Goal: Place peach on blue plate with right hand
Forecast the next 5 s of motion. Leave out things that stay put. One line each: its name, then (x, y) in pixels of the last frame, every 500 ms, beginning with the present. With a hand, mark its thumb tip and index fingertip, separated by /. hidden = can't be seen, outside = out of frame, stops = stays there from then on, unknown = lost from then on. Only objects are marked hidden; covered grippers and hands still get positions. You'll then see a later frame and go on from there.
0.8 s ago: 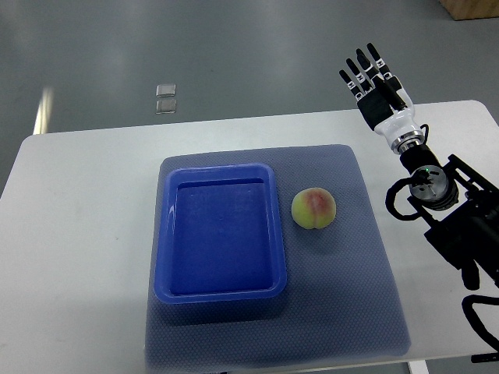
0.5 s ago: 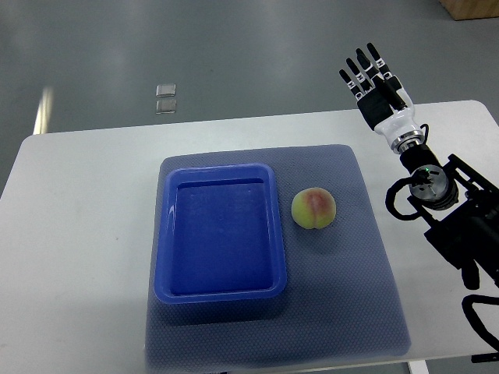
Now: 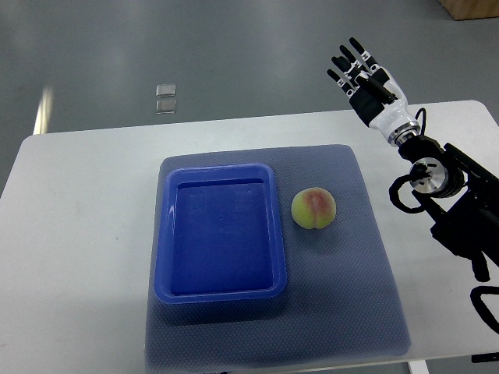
yellow-red peach: (313, 208) (313, 208) (313, 208) (313, 208) (313, 208) (313, 208) (320, 180) (336, 108) (283, 108) (197, 170) (215, 215)
black and white robot hand: (362, 79)/(352, 40) (319, 135)/(314, 103) (325, 171)/(310, 135) (332, 206)/(306, 167) (328, 222)/(302, 182) (320, 226)/(296, 188) (322, 198)/(299, 165) (339, 127)/(310, 91) (286, 127)/(255, 92) (199, 187)/(170, 158) (215, 230)/(191, 205)

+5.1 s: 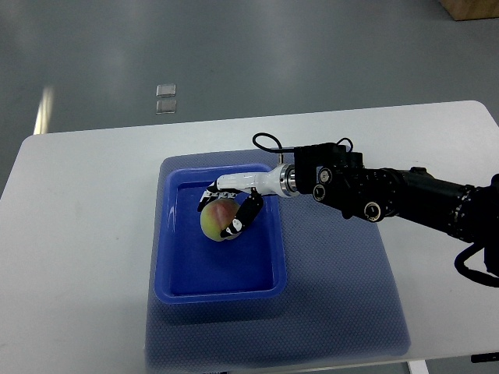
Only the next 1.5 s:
black and white robot hand: (222, 235)/(199, 210) (205, 211)/(174, 170) (265, 86)/(236, 72) (345, 79)/(330, 51)

